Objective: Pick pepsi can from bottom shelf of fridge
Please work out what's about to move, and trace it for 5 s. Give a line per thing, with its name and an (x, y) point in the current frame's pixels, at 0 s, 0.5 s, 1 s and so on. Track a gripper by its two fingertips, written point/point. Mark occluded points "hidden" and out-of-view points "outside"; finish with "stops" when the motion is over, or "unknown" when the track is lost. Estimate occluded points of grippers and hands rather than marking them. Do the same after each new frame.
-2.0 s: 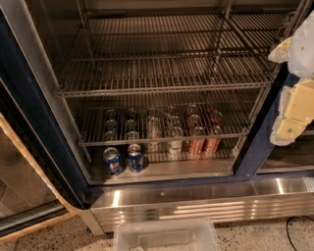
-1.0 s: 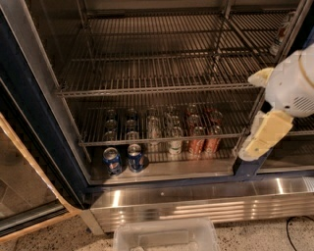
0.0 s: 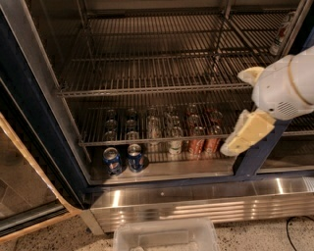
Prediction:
robot gripper: (223, 152)/(238, 75) (195, 160)/(216, 90) (182, 160)/(205, 93) (174, 168)/(200, 103) (158, 184)/(192, 128) (151, 183)/(187, 129) (145, 193)/(184, 141) (132, 193)/(174, 141) (119, 193)/(164, 140) (117, 192)/(163, 140) (111, 185)/(158, 143)

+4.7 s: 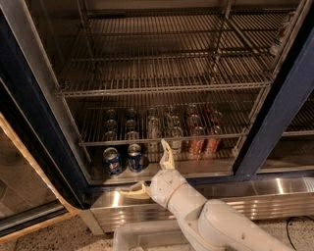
robot gripper: (116, 190)/(162, 140) (109, 182)/(157, 145) (103, 179)/(151, 150) (102, 178)/(151, 150) (102, 174)/(152, 153) (102, 170)/(153, 156) (102, 170)/(154, 156) (104, 166)/(155, 161) (105, 164)/(155, 162) (107, 163)/(154, 162) (108, 162)/(152, 161)

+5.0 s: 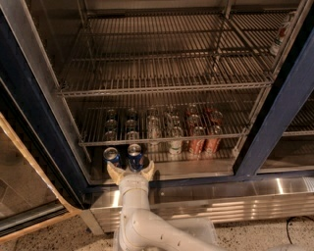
robot gripper: (108, 162)/(152, 161) (112, 162)/(150, 161) (115, 161)/(148, 160) (118, 161)/(148, 161) (121, 161)/(149, 161) (122, 160)/(149, 160) (123, 158)/(149, 159) (123, 157)/(149, 158) (124, 156)/(148, 157) (125, 154)/(147, 154) (124, 151)/(147, 152)

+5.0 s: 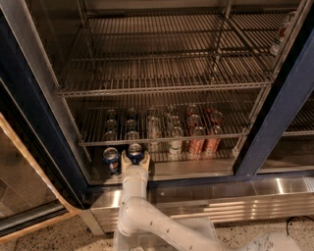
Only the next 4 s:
blue Pepsi can: (136, 157) (135, 157) (136, 157) (141, 162) (148, 166) (154, 170) (159, 175) (161, 181) (162, 184)
robot gripper: (124, 151)/(147, 152) (125, 151)/(146, 152) (126, 151)/(146, 152) (131, 156)/(152, 157) (137, 160)/(159, 161) (142, 164)/(166, 165) (146, 169)/(171, 170) (148, 174)/(173, 175) (149, 175)/(176, 177)

